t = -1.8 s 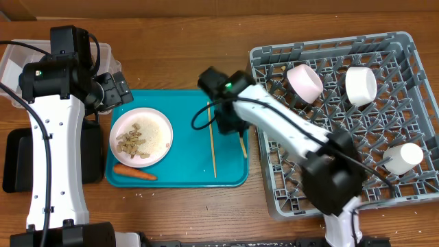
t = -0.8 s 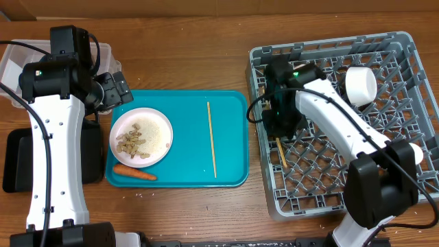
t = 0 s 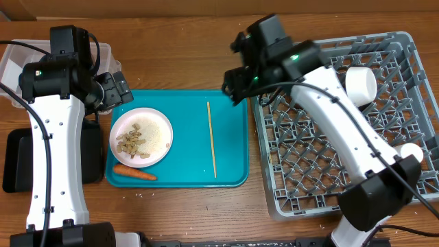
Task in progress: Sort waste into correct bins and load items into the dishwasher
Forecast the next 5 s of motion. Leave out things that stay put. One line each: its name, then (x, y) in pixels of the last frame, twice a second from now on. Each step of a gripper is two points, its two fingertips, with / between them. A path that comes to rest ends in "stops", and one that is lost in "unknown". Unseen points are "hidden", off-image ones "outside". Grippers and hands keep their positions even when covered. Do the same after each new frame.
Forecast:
wooden chopstick: (212, 139) (212, 139) (214, 139) (226, 137) (245, 137) (264, 138) (278, 138) stops
robot's left gripper: (87, 112)/(124, 96) (87, 111)/(124, 95) (87, 112)/(124, 95) (87, 112)/(124, 95) (87, 112)/(124, 95) (87, 112)/(124, 95) (87, 112)/(124, 95) (113, 106)/(148, 92) (160, 120)/(190, 110) (167, 127)/(190, 120) (172, 130)/(193, 124)
robot's right gripper: (224, 94)/(243, 88) (203, 142)/(220, 135) (212, 142)/(216, 140) (227, 134)/(227, 134) (282, 108)/(282, 108) (277, 132)/(277, 132) (272, 132)/(279, 130) (329, 76)/(367, 84) (349, 78)/(384, 92) stops

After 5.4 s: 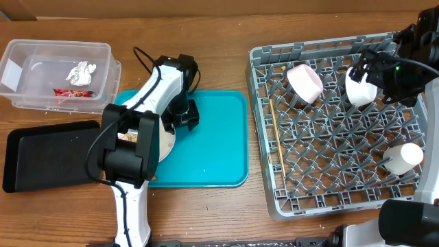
pink plate: (144, 137) (146, 137) (140, 132) (134, 128) (120, 125) (92, 126) (76, 127) (74, 130) (73, 132) (71, 131) (71, 129)
rice and peanut scraps: (143, 139) (145, 139) (139, 136) (133, 132) (119, 130) (92, 130) (74, 137) (72, 148) (73, 155) stops
robot's left gripper: (174, 133)/(190, 130) (175, 137)/(181, 136) (172, 136)/(172, 136) (166, 129)/(166, 129) (161, 126)/(161, 126) (125, 114)/(125, 114) (95, 107)/(96, 107) (86, 104)/(86, 104) (82, 111)/(82, 111) (70, 114)/(70, 113) (72, 112)/(72, 112)

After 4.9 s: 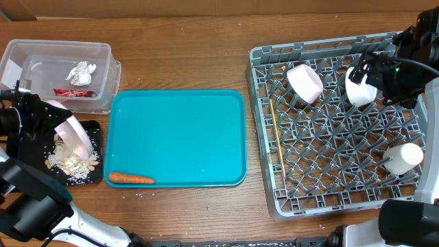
pink plate: (71, 130) (73, 126) (75, 124) (120, 112) (165, 100) (173, 104) (182, 108) (190, 113) (190, 114) (190, 118) (194, 122)
robot's left gripper: (71, 113)/(71, 113) (73, 110)/(73, 110) (74, 108)/(74, 108) (97, 105)/(97, 105) (188, 92)/(188, 92) (218, 108)/(218, 108) (191, 115)/(212, 116) (124, 98)/(149, 87) (103, 105)/(131, 88) stops
robot's right gripper: (348, 80)/(383, 95) (348, 80)/(383, 95) (348, 80)/(384, 94) (348, 79)/(384, 94) (348, 80)/(384, 94) (348, 81)/(383, 95) (347, 72)/(382, 85) (261, 71)/(293, 67) (211, 115)/(234, 107) (216, 120)/(227, 117) (224, 119)/(224, 119)

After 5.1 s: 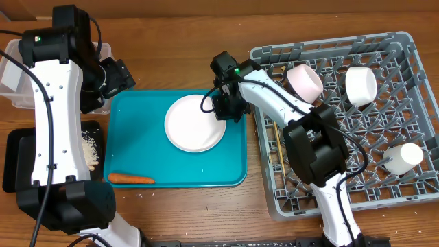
pink plate: (195, 123) (207, 103) (266, 70) (352, 40) (404, 56) hidden (424, 89) (418, 93) (410, 79) hidden hidden
robot's right gripper: (225, 119)/(225, 119) (234, 112)/(234, 112) (314, 46)/(315, 46) (394, 54)/(394, 54) (428, 73)/(429, 73) outside outside outside (418, 102)/(419, 102) (393, 101)/(424, 113) (370, 76)/(408, 89)

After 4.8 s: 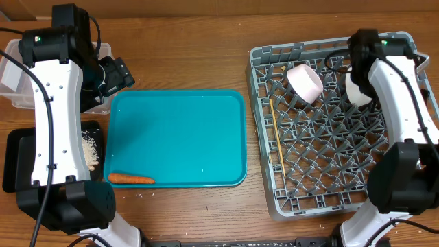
orange carrot: (131, 178) (131, 178) (131, 178) (131, 178) (131, 178) (131, 178) (133, 171) (135, 164) (135, 161) (105, 147) (81, 139)
robot's left gripper: (99, 104)/(130, 86) (105, 109)/(139, 91) (133, 147)/(167, 130) (117, 182)/(144, 155) (123, 185)/(143, 156) (122, 185)/(142, 157) (123, 182)/(142, 156) (129, 168)/(136, 159) (130, 163)/(134, 158) (106, 132)/(111, 127) (58, 147)/(61, 141)
robot's right gripper: (389, 96)/(423, 110) (319, 73)/(355, 80) (315, 82)/(350, 87) (323, 80)/(358, 87) stops

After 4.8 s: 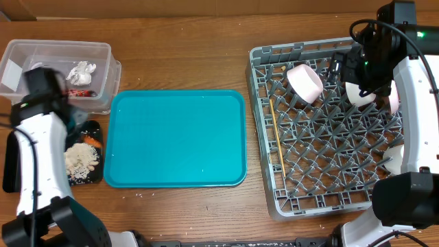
orange carrot: (82, 136) (79, 143) (75, 150) (75, 153) stops
robot's left gripper: (69, 138)/(73, 132) (65, 152)/(68, 147) (67, 153)/(71, 147) (66, 155)/(72, 146) (67, 162)/(80, 143) (112, 115)/(142, 102) (125, 152)/(156, 143) (109, 163)/(149, 155) (108, 166)/(147, 156) stops
robot's right gripper: (325, 81)/(360, 88) (325, 81)/(360, 88) (325, 81)/(360, 88) (326, 83)/(361, 90) (326, 83)/(361, 90) (316, 71)/(348, 78) (318, 96)/(352, 103) (333, 117)/(373, 120) (330, 129)/(368, 133) (330, 128)/(369, 132) (331, 137)/(373, 134)

